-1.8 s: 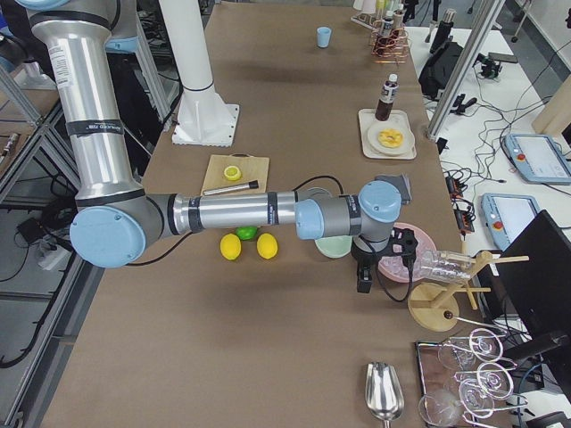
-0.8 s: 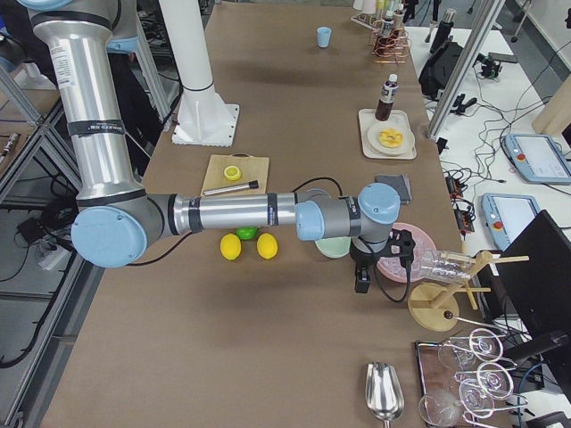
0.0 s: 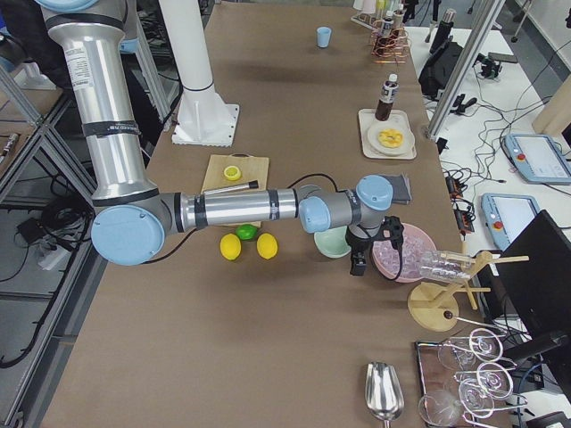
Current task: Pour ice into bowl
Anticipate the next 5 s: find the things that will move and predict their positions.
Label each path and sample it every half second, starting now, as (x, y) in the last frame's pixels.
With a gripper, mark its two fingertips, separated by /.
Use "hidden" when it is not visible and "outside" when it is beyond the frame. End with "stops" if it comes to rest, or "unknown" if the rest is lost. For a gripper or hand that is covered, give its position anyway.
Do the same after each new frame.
light green bowl: (334, 240) (334, 240) (334, 240) (334, 240) (334, 240) (336, 239) (334, 236) (336, 223) (343, 200) (350, 177) (356, 148)
robot's left gripper: outside outside outside/(326, 5) (322, 7)/(329, 13) (322, 14)/(328, 21) (318, 20)/(325, 29) (314, 22)/(321, 31) (314, 25)/(321, 34) (315, 30)/(322, 39) stops
robot's right gripper: (351, 246)/(354, 273) (347, 236)/(351, 260) (347, 235)/(351, 259) (346, 247)/(351, 271) (345, 246)/(348, 267) (341, 250)/(342, 258) (336, 253)/(336, 254) (336, 242)/(337, 243) (342, 220)/(342, 221) (351, 193)/(352, 194) (356, 159)/(356, 160)

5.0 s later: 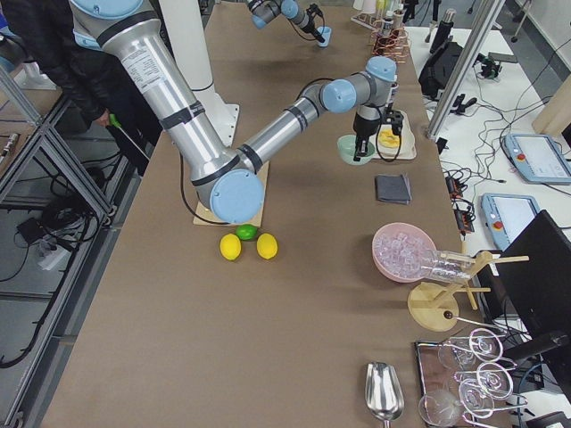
light green bowl: (356, 149) (350, 129) (345, 109) (338, 94) (330, 91) (324, 93) (321, 97) stops
light blue cup: (324, 37) hidden hidden hidden (327, 18) (328, 16) (330, 16) (331, 17) (335, 23) (335, 37) (334, 52)
robot's left gripper: (316, 33)/(323, 42) (319, 34)/(326, 43) (321, 35)/(327, 42) (325, 31)/(331, 38) (325, 24)/(332, 31) (324, 20)/(331, 26) (322, 19)/(330, 25) (322, 21)/(330, 26) (328, 23)/(337, 29) (332, 34)/(340, 40) (327, 54)/(336, 59)
robot's right gripper: (356, 160)/(356, 161) (353, 135)/(353, 136) (344, 110)/(344, 111) (334, 96)/(334, 97) (326, 94)/(326, 95) (322, 99)/(322, 100) (318, 104)/(318, 104) (321, 105)/(321, 109) (346, 88)/(345, 101) (371, 114)/(374, 130) (375, 171)/(380, 191)

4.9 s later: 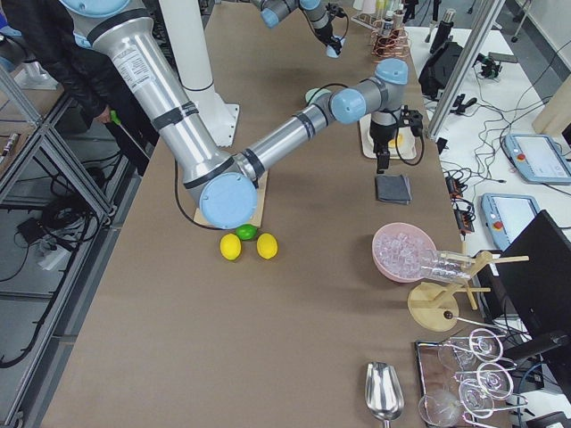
light blue cup: (335, 47) (332, 63) (329, 78) (324, 87) (319, 97) (318, 101) (324, 99) (329, 96) stops
robot's left gripper: (329, 48)/(338, 54) (321, 67)/(330, 72) (323, 81)/(333, 84) (317, 92)/(326, 94) (310, 103)/(320, 103) (312, 108)/(323, 106) (319, 104)/(331, 101) (325, 103)/(337, 96) stops
robot's right gripper: (376, 152)/(380, 172) (366, 210)/(371, 235) (356, 247)/(361, 276) (355, 261)/(358, 290) (356, 268)/(358, 298) (356, 268)/(357, 298) (357, 269)/(359, 298) stops

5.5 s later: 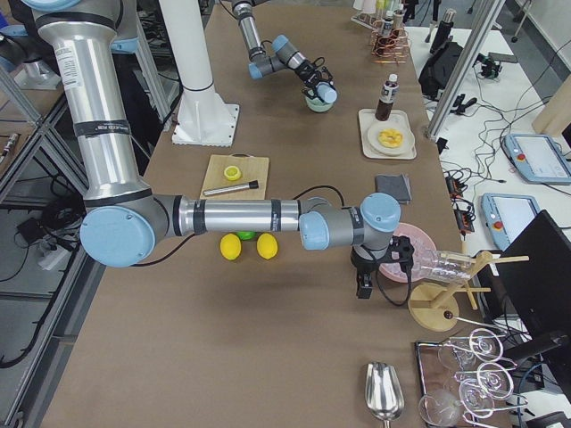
light blue cup: (327, 93) (328, 88) (330, 84) (333, 76) (338, 58) (338, 44) (331, 36) (325, 30) (319, 25) (315, 24) (314, 27)
robot's left gripper: (324, 101)/(334, 90) (324, 99)/(334, 88) (327, 100)/(337, 89) (332, 80)/(343, 70) (338, 65)/(348, 57) (337, 48)/(346, 42) (325, 41)/(334, 41) (315, 30)/(323, 34) (310, 24)/(316, 30) (310, 26)/(316, 33) (310, 29)/(317, 36)
robot's right gripper: (359, 264)/(360, 293) (359, 263)/(360, 292) (358, 263)/(360, 292) (359, 263)/(361, 292) (358, 263)/(360, 292) (357, 263)/(359, 292) (358, 261)/(360, 289) (359, 258)/(360, 287) (358, 259)/(359, 287) (359, 250)/(359, 277) (362, 207)/(358, 229)

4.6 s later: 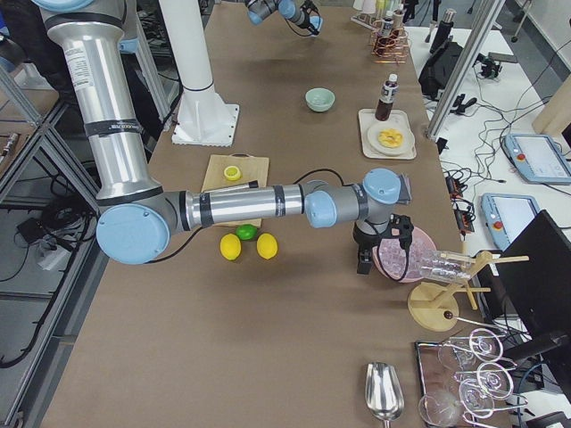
light green bowl: (319, 100) (319, 100) (319, 100) (319, 100) (319, 100) (319, 100) (319, 100) (319, 100) (329, 100) (339, 99) (349, 100)
robot's left gripper: (310, 27)/(317, 34) (310, 29)/(317, 36) (309, 29)/(316, 38) (308, 28)/(317, 37) (307, 21)/(315, 31) (309, 8)/(316, 19) outside/(318, 2) outside outside outside outside
robot's right gripper: (361, 245)/(361, 271) (361, 199)/(357, 220) (355, 154)/(350, 169) (332, 119)/(327, 132) (318, 101)/(315, 113) (318, 93)/(317, 105) (322, 98)/(322, 110) (322, 105)/(322, 111) (322, 108)/(322, 108) (336, 100)/(336, 101) (353, 113)/(353, 114)

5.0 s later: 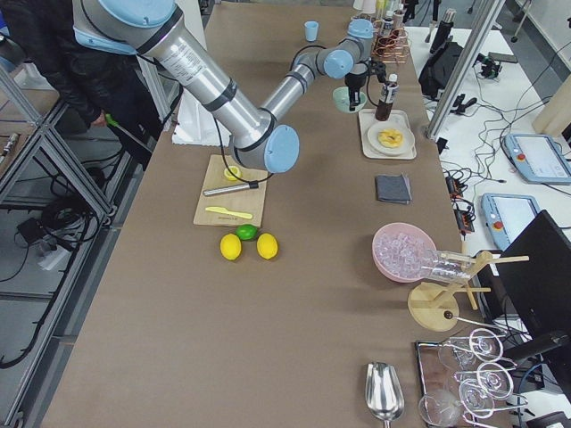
light green bowl: (349, 99) (348, 146) (348, 193) (347, 227) (346, 259) (344, 287) (340, 290) (336, 293) stops
robot's right gripper: (353, 112)/(353, 113) (356, 158)/(357, 159) (356, 209)/(357, 210) (361, 253)/(362, 254) (357, 288)/(358, 289) (352, 306)/(353, 307) (344, 311)/(345, 312) (342, 309)/(342, 312) (341, 299)/(346, 313) (356, 259)/(365, 289) (354, 236)/(359, 265)

